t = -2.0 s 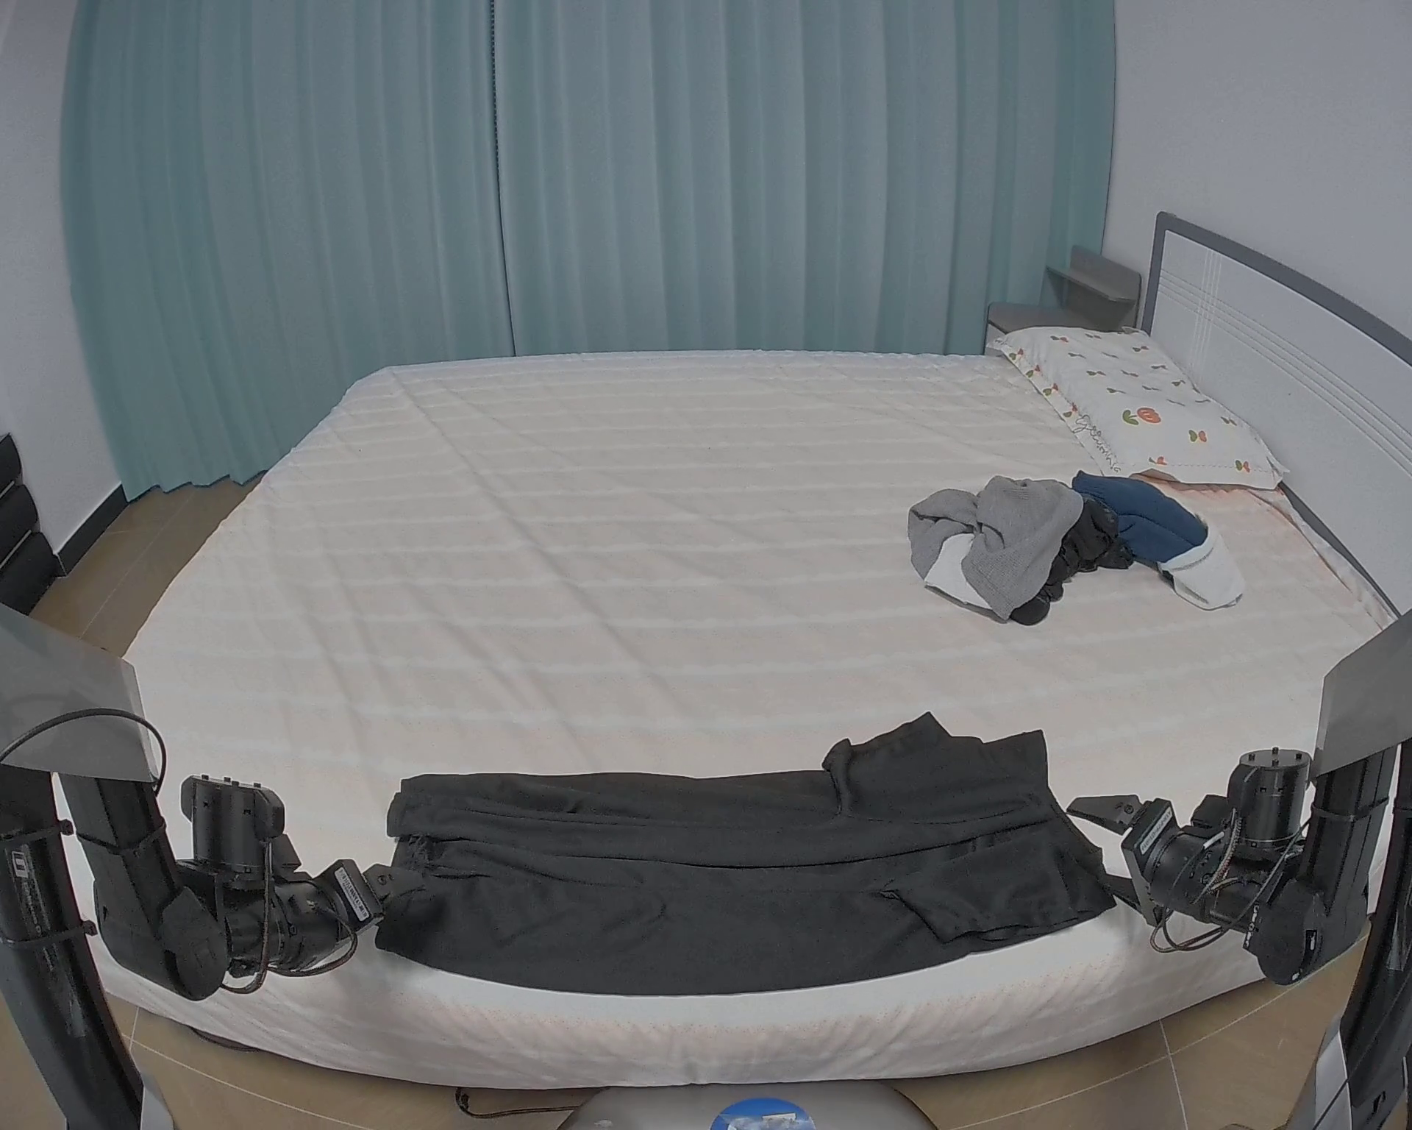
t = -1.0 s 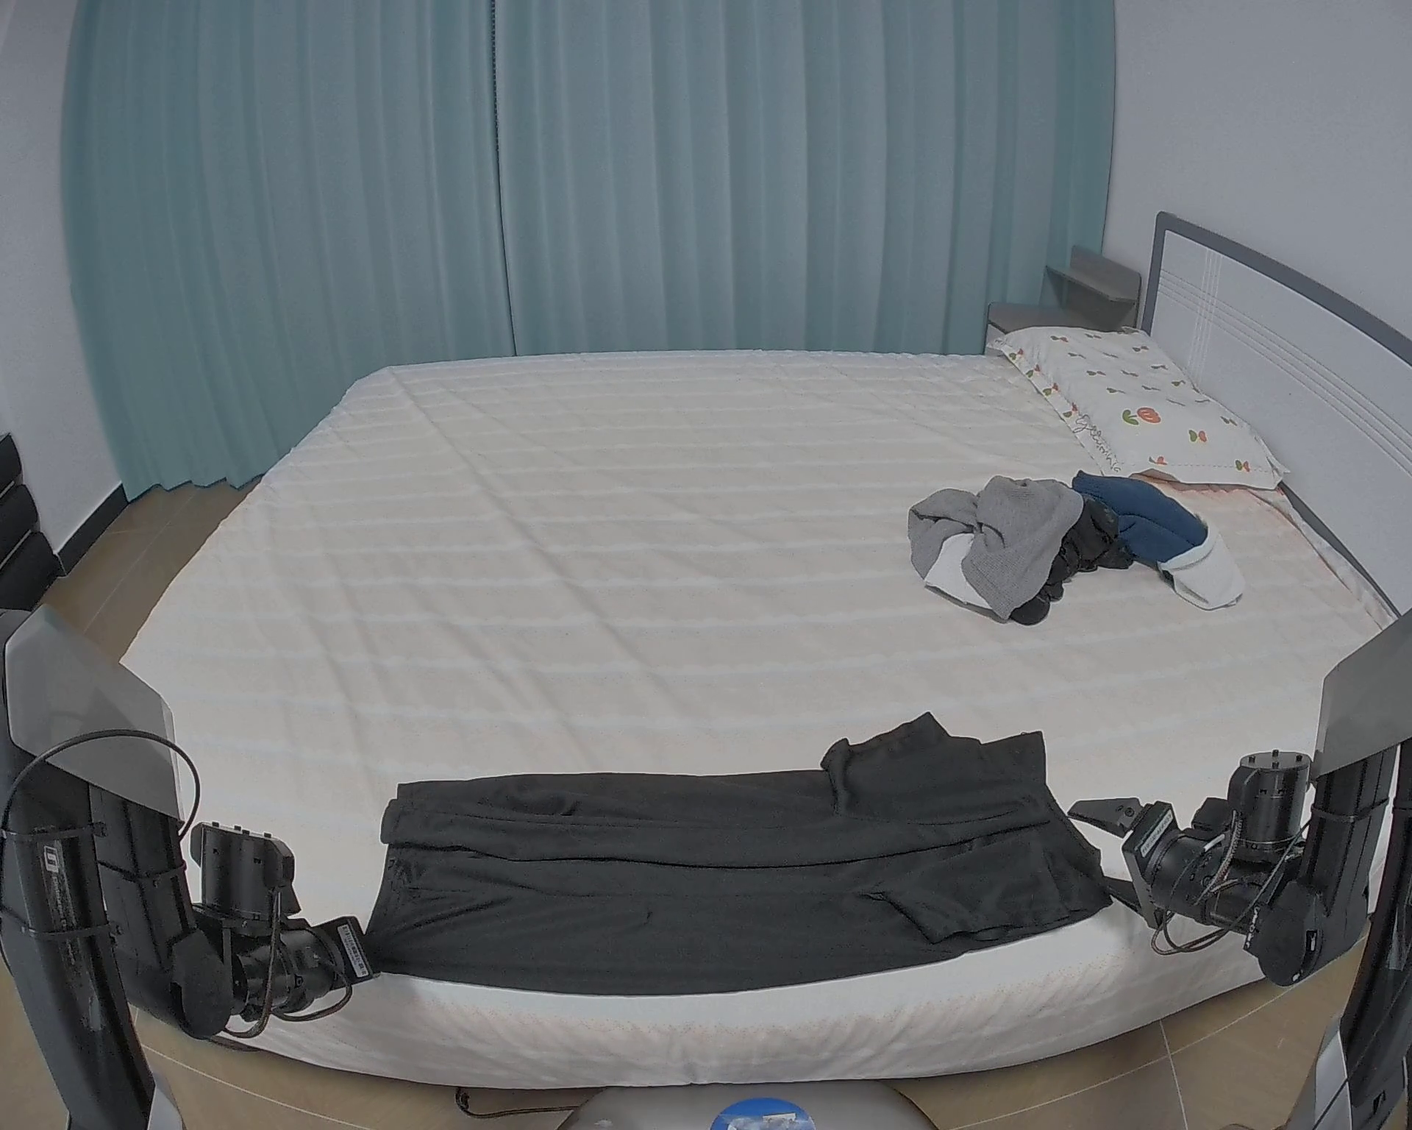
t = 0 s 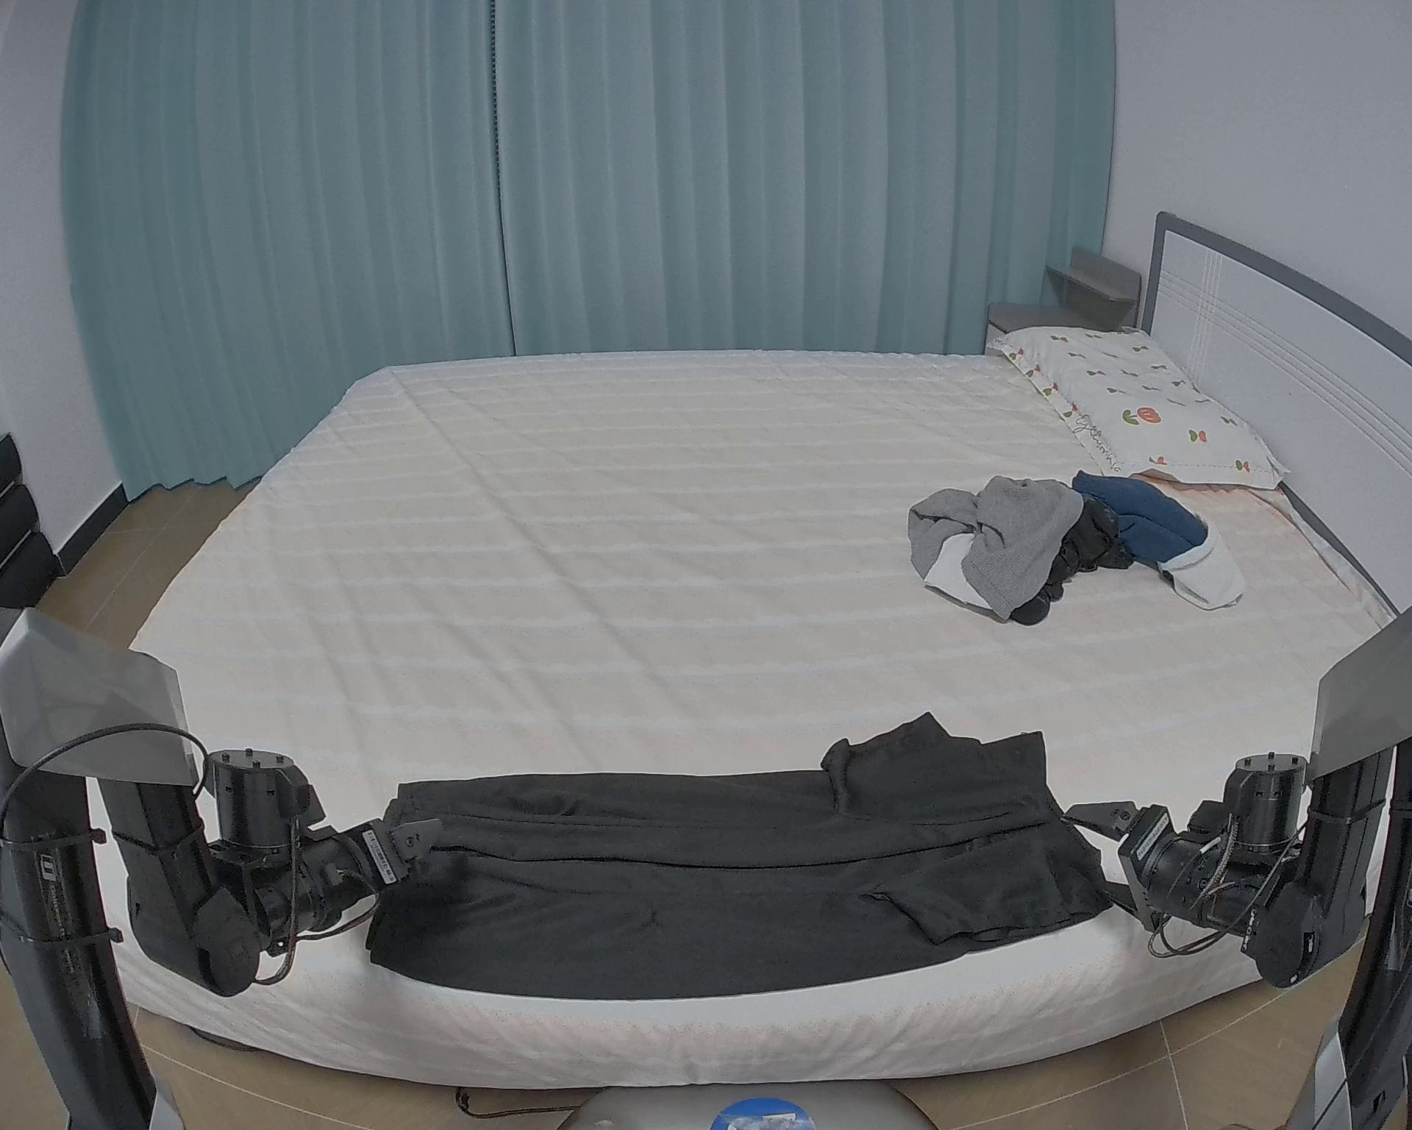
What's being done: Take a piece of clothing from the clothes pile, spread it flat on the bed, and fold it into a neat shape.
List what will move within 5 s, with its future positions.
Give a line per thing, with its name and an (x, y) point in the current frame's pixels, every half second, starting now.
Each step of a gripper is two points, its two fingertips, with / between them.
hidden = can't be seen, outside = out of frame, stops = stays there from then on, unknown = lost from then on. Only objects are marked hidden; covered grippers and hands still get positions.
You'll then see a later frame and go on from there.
robot's left gripper: (359, 858)/(437, 828) (401, 863)/(416, 857) (391, 867)/(396, 865) (331, 862)/(404, 828) (350, 826)/(418, 787) (389, 801)/(455, 773) (416, 810)/(420, 808) (398, 785)/(402, 783) (392, 733)/(395, 730) (398, 716)/(400, 712) (402, 720)/(405, 717)
robot's right gripper: (1072, 805)/(1102, 875) (1071, 808)/(1101, 877) (1069, 812)/(1100, 881) (1069, 812)/(1100, 881) (1062, 819)/(1094, 888) (1050, 836)/(1084, 902) (1049, 837)/(1083, 904) (1068, 787)/(1102, 856) (1026, 772)/(1071, 841) (967, 743)/(1016, 820) (932, 763)/(986, 835)

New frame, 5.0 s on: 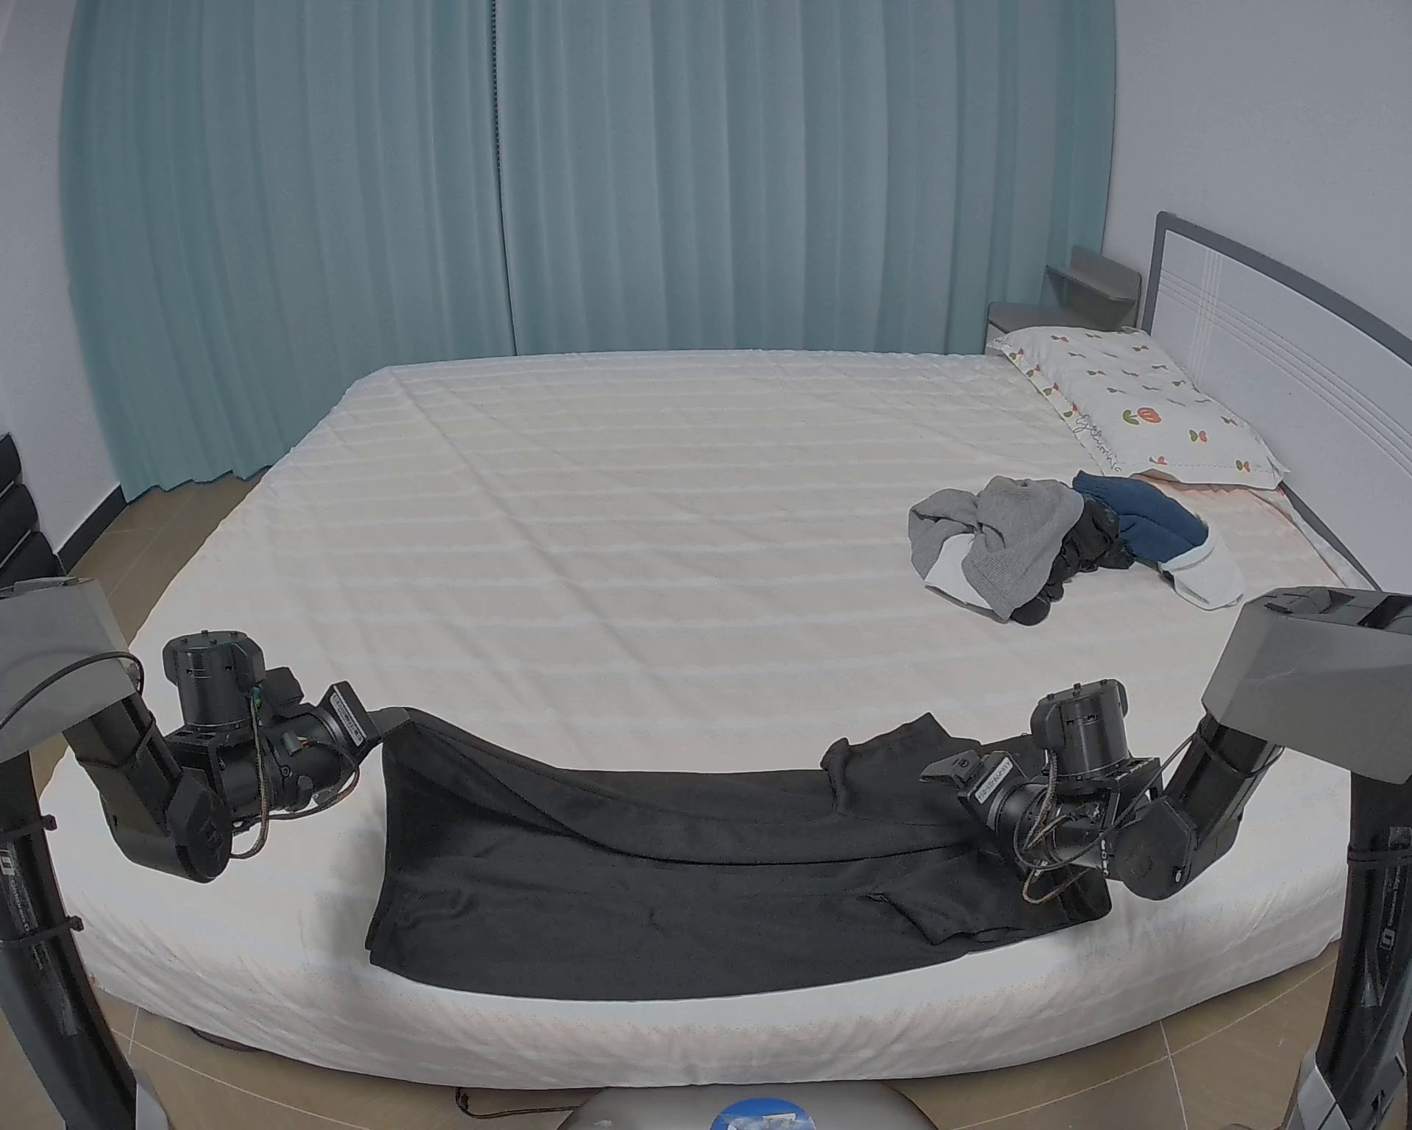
black shirt: (735, 863) (735, 862) (732, 858) (729, 846) (726, 828) (726, 833) (733, 855) (744, 874) stops
robot's left gripper: (402, 720)/(405, 717) (399, 715)/(402, 712) (397, 712)/(400, 709) (392, 690)/(394, 687) (385, 653)/(388, 650) (386, 672)/(388, 669) (383, 733)/(387, 732) (390, 821)/(394, 821) (372, 835)/(408, 836) (337, 805)/(409, 797) (391, 787)/(454, 749)
robot's right gripper: (932, 763)/(986, 835) (934, 757)/(986, 828) (971, 792)/(974, 796) (987, 717)/(990, 721) (981, 640)/(984, 644) (984, 694)/(986, 697) (991, 763)/(994, 766) (999, 824)/(1002, 827) (978, 817)/(1024, 845) (1024, 728)/(1085, 781) (1030, 704)/(1078, 769)

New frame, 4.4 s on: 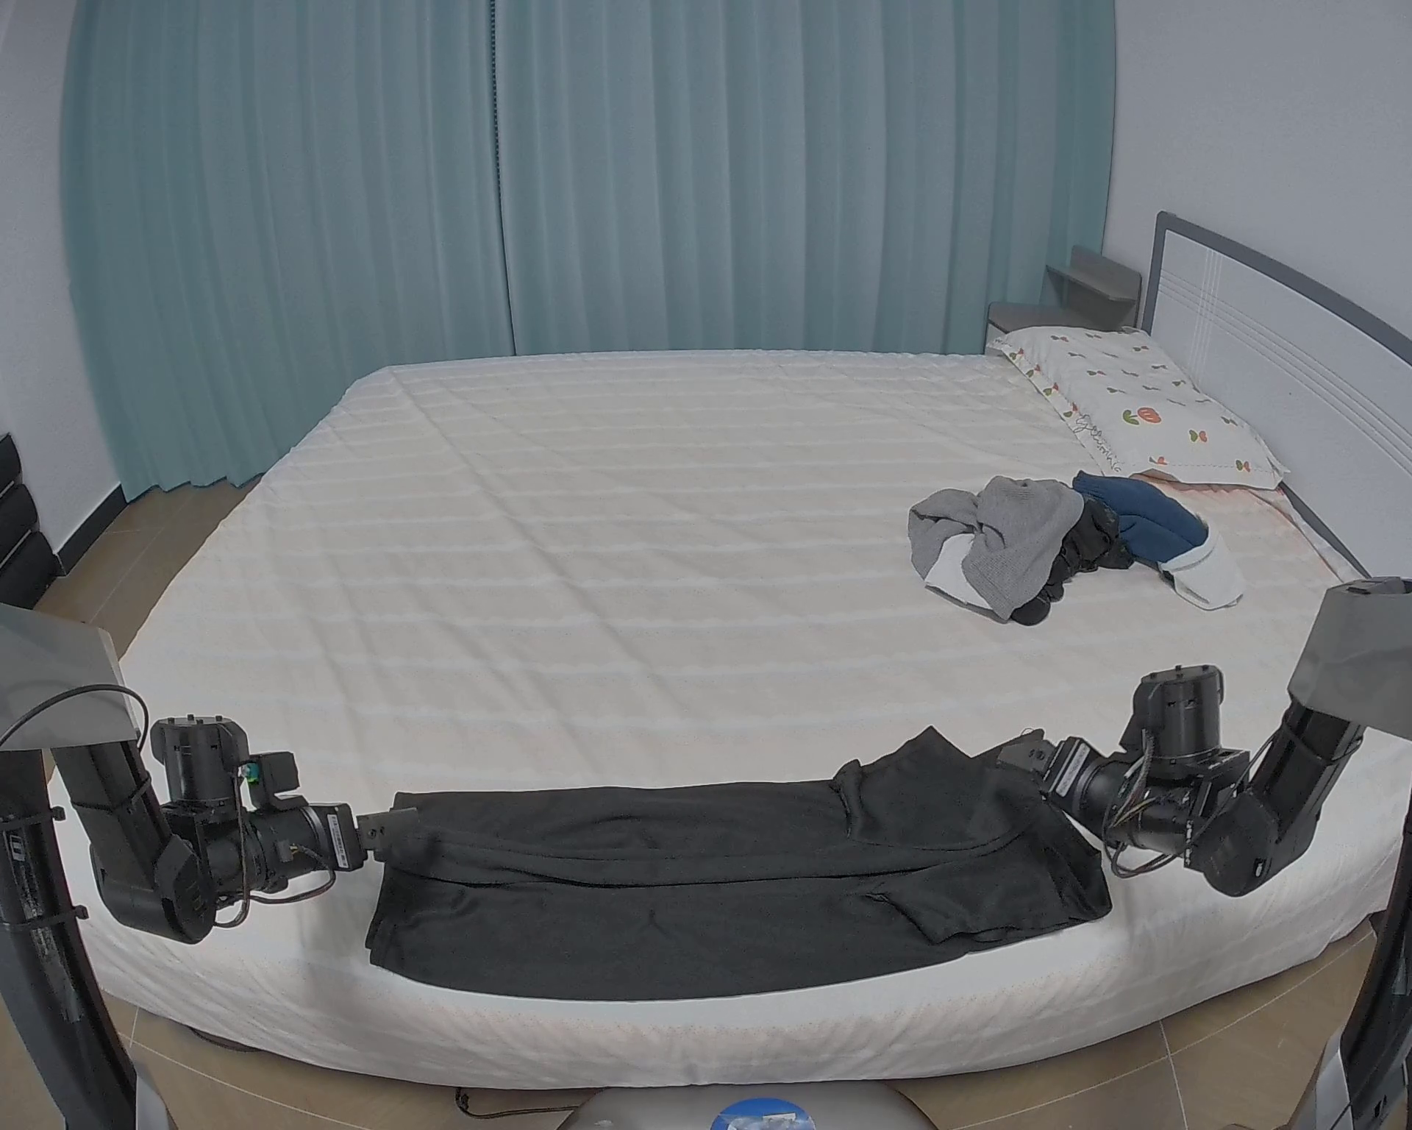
robot's left gripper: (338, 813)/(412, 812) (382, 782)/(444, 744) (398, 797)/(463, 760) (388, 803)/(455, 765) (413, 778)/(417, 776) (394, 762)/(397, 760) (385, 759)/(389, 756) (387, 763)/(390, 761) (365, 786)/(415, 750) (356, 785)/(416, 736) (357, 786)/(416, 736)
robot's right gripper: (1013, 743)/(1076, 795) (1030, 706)/(1079, 770) (1038, 700)/(1083, 766) (1045, 700)/(1089, 767) (1028, 704)/(1078, 767) (1024, 739)/(1036, 753) (1051, 747)/(1053, 750) (1030, 710)/(1079, 765) (999, 711)/(1059, 753) (963, 744)/(1030, 770) (1004, 775)/(1007, 776)

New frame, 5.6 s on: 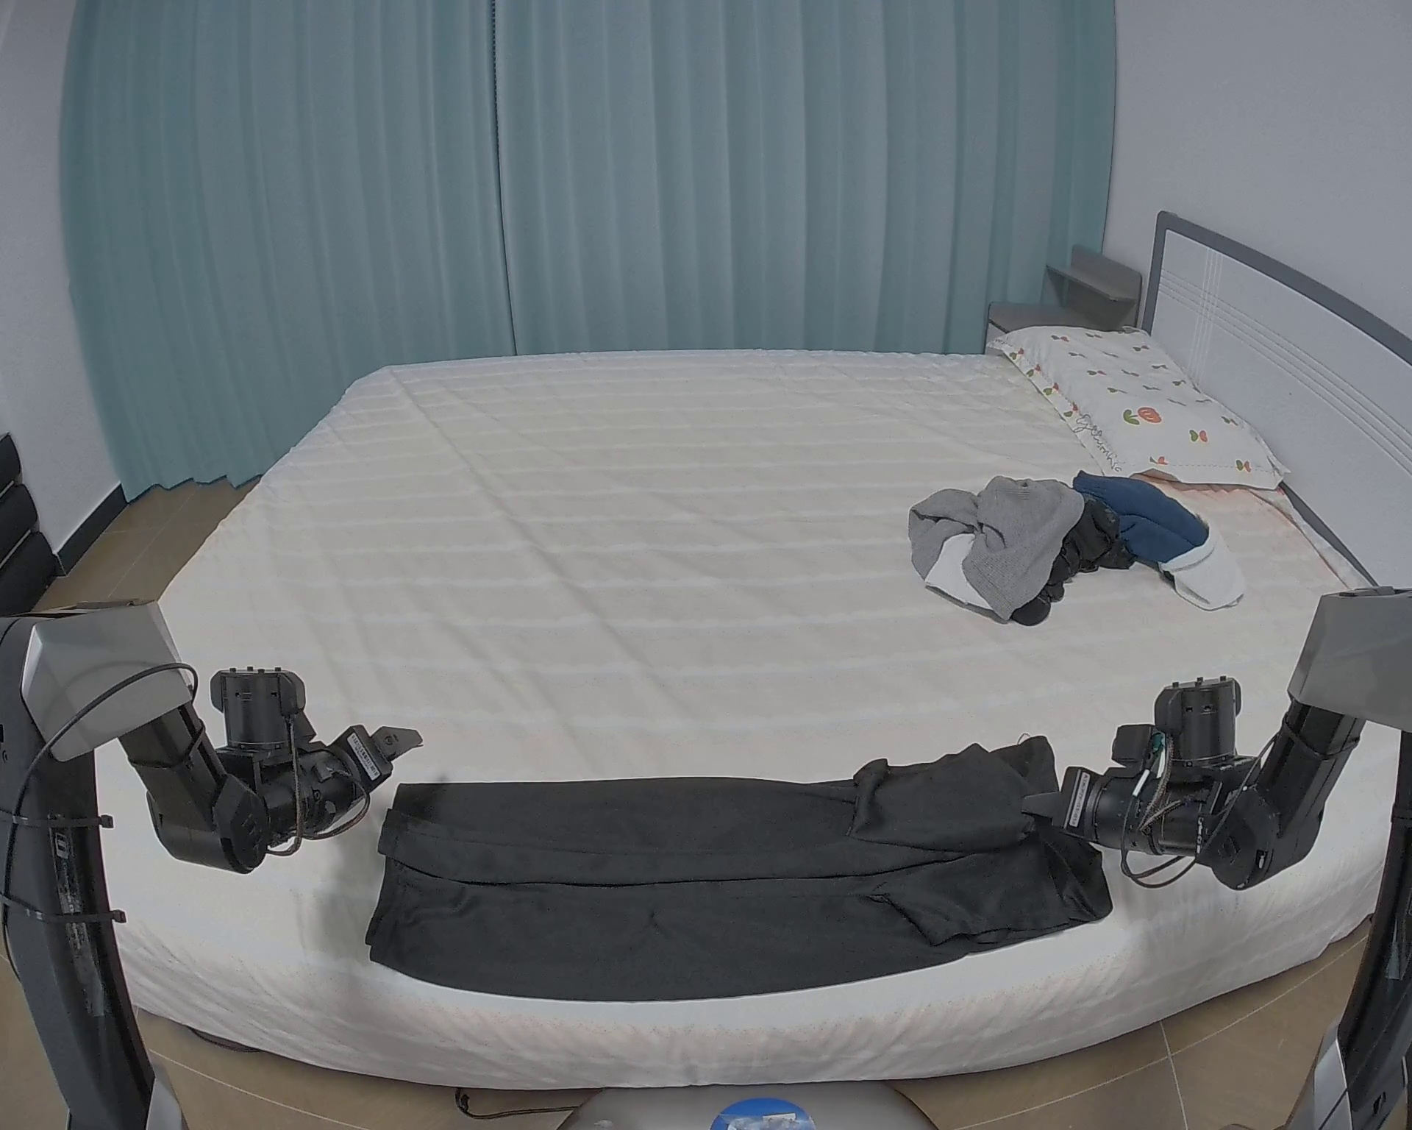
black shirt: (741, 876) (741, 876) (741, 876) (741, 876) (741, 876) (740, 875) (739, 872) (737, 870) (728, 830) stops
robot's left gripper: (357, 789)/(416, 740) (347, 795)/(409, 744) (359, 837)/(432, 788) (365, 845)/(435, 790) (400, 817)/(403, 814) (392, 775)/(395, 772) (391, 772)/(395, 769) (387, 754)/(390, 751) (373, 671)/(376, 667) (371, 660)/(374, 656) (368, 650)/(370, 646)
robot's right gripper: (1028, 796)/(1031, 797) (1014, 792)/(1061, 816) (1036, 768)/(1090, 825) (1018, 783)/(1077, 843) (987, 798)/(1047, 865) (956, 789)/(1017, 860) (986, 813)/(1000, 830) (1002, 774)/(1005, 778) (1010, 665)/(1013, 669) (999, 616)/(1002, 619) (993, 602)/(996, 606)

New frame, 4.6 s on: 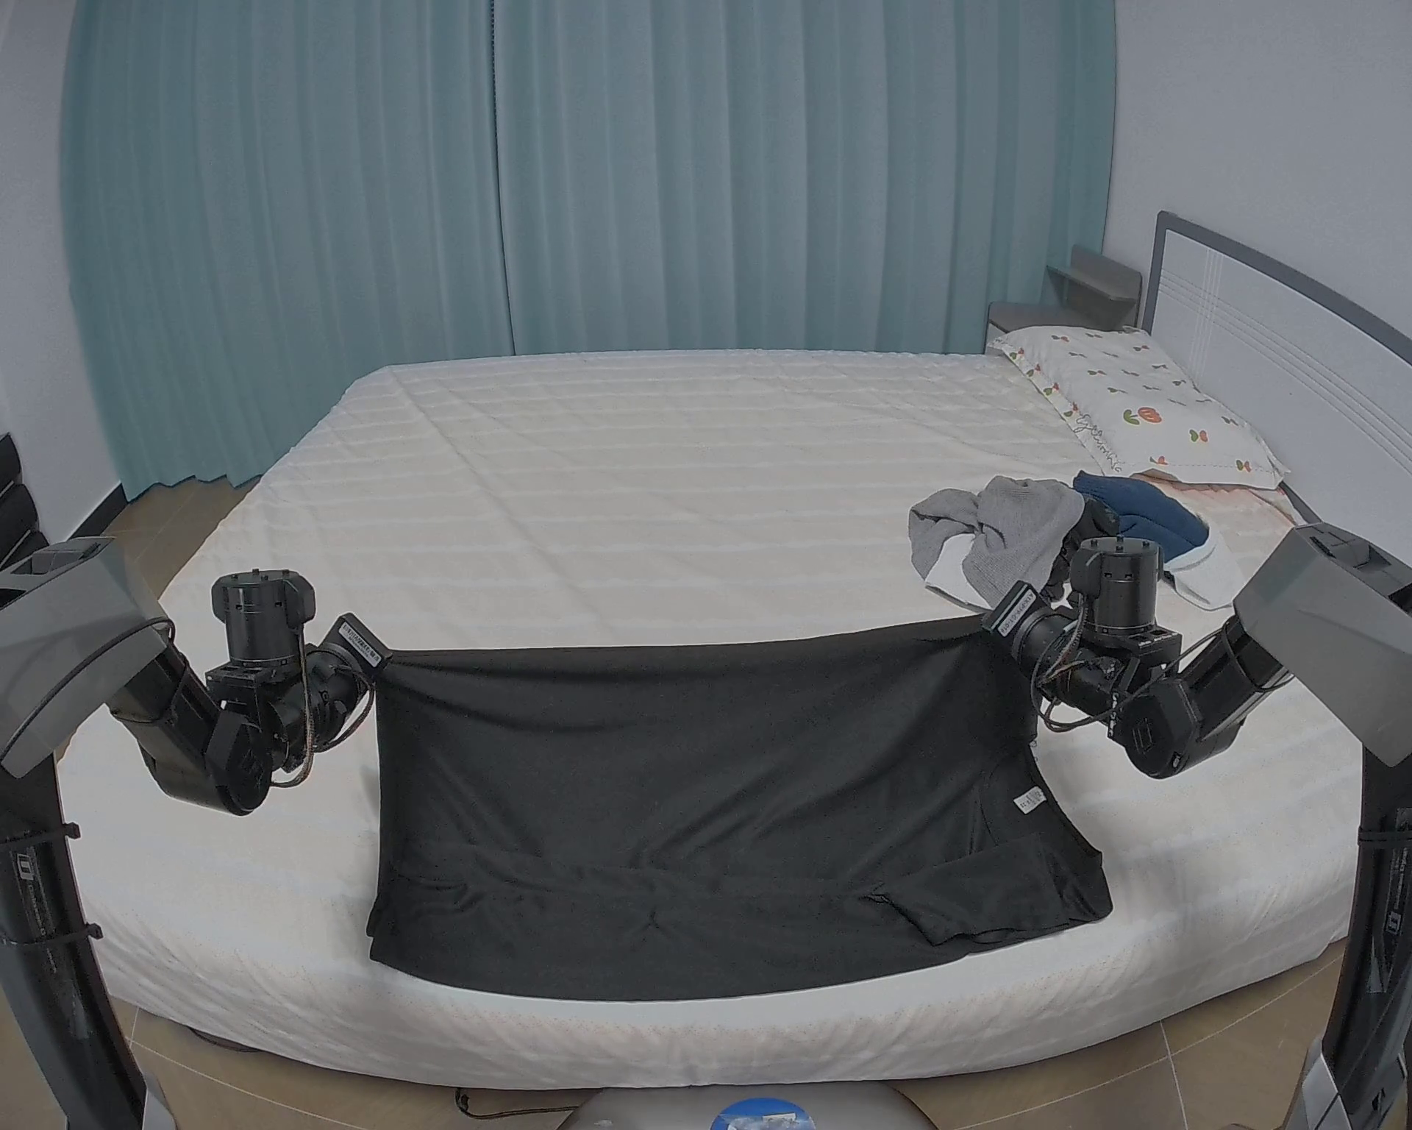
black shirt: (728, 812) (728, 822) (732, 840) (741, 870) (741, 872) (741, 872) (741, 872) (741, 872) (741, 872) (741, 867) (741, 847)
robot's left gripper: (371, 659)/(374, 655) (367, 653)/(370, 649) (366, 715)/(369, 712) (371, 819)/(375, 817) (367, 863)/(398, 847) (344, 857)/(419, 815) (374, 846)/(452, 826) (392, 855)/(471, 838) (418, 856)/(425, 854) (415, 839)/(422, 837) (417, 822)/(424, 820)
robot's right gripper: (996, 609)/(998, 613) (993, 612)/(996, 615) (1008, 695)/(1011, 698) (1015, 810)/(1018, 812) (987, 812)/(1043, 836) (1017, 785)/(1071, 843) (1046, 794)/(1082, 857) (1047, 831)/(1083, 895) (1048, 840)/(1084, 903) (1069, 828)/(1101, 895) (1076, 823)/(1106, 891)

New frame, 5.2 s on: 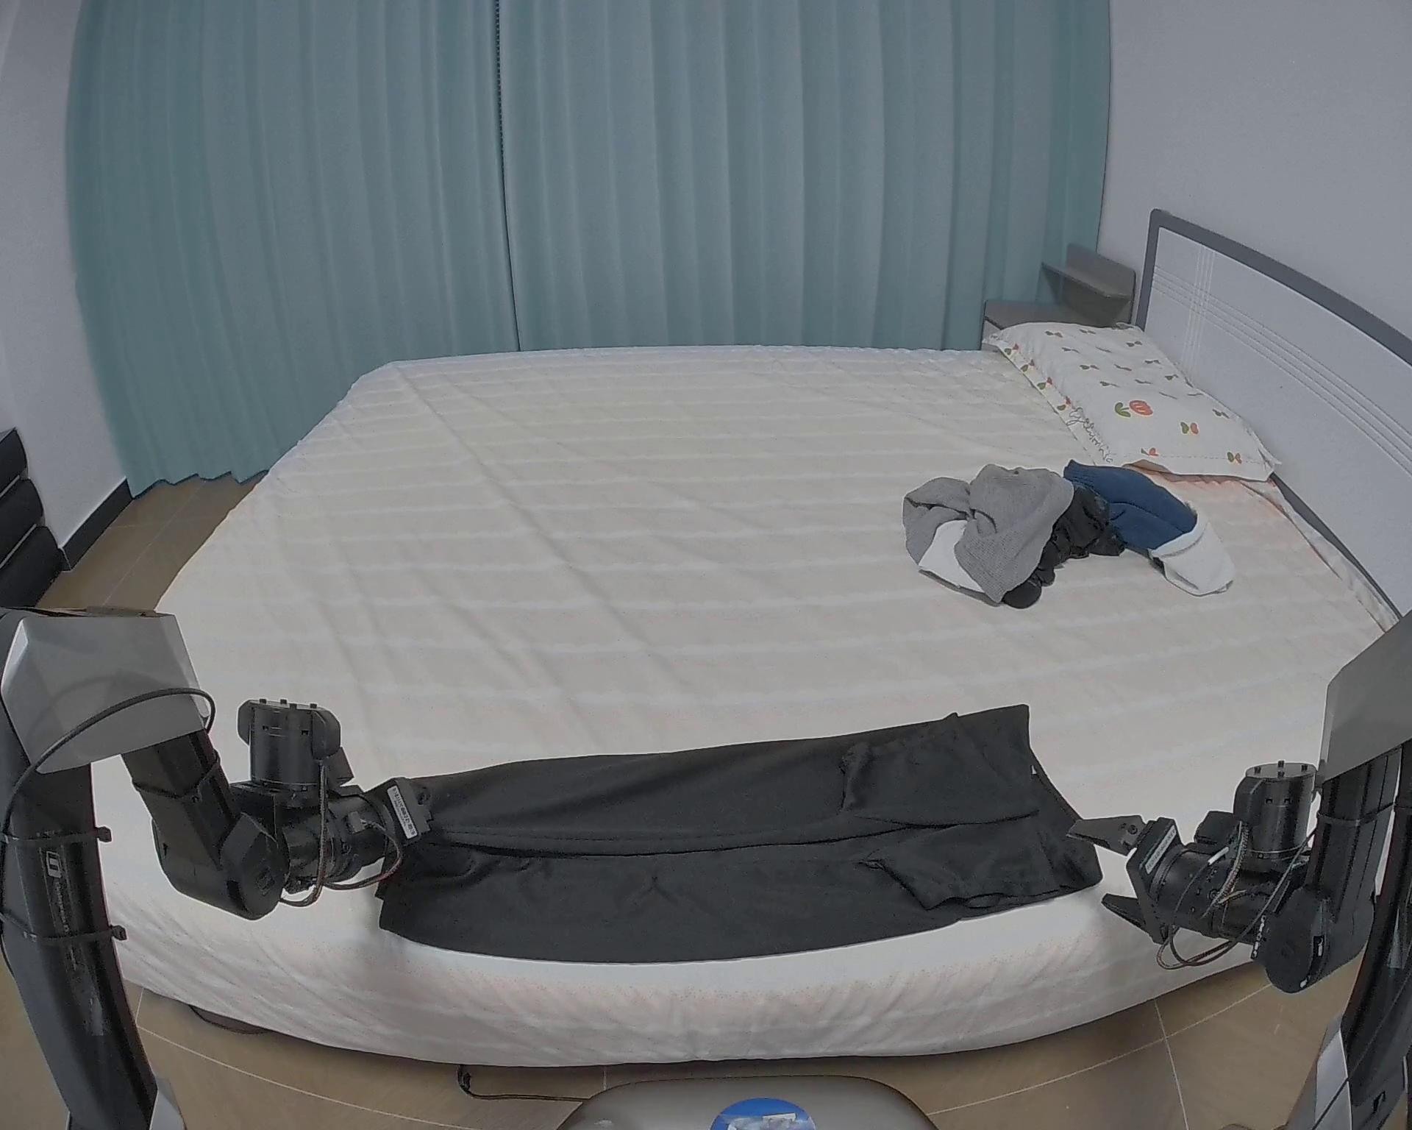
black shirt: (741, 839) (730, 834) (682, 838) (630, 839) (571, 834) (560, 841) (556, 843) (598, 844) (668, 846) (743, 848) (785, 853)
robot's left gripper: (420, 817)/(426, 814) (431, 787)/(438, 783) (460, 779)/(467, 775) (527, 762)/(535, 758) (618, 740)/(627, 737) (635, 766)/(679, 747) (581, 791)/(680, 739) (510, 800)/(584, 721) (467, 818)/(522, 732) (443, 838)/(493, 754) (442, 836)/(490, 752)
robot's right gripper: (1080, 820)/(1110, 889) (1091, 817)/(1118, 887) (1093, 818)/(1119, 889) (1086, 829)/(1113, 899) (1077, 841)/(1106, 910) (1075, 843)/(1105, 911) (1075, 843)/(1105, 911) (1074, 838)/(1105, 906) (990, 836)/(1049, 882) (904, 825)/(991, 847) (877, 815)/(976, 817)

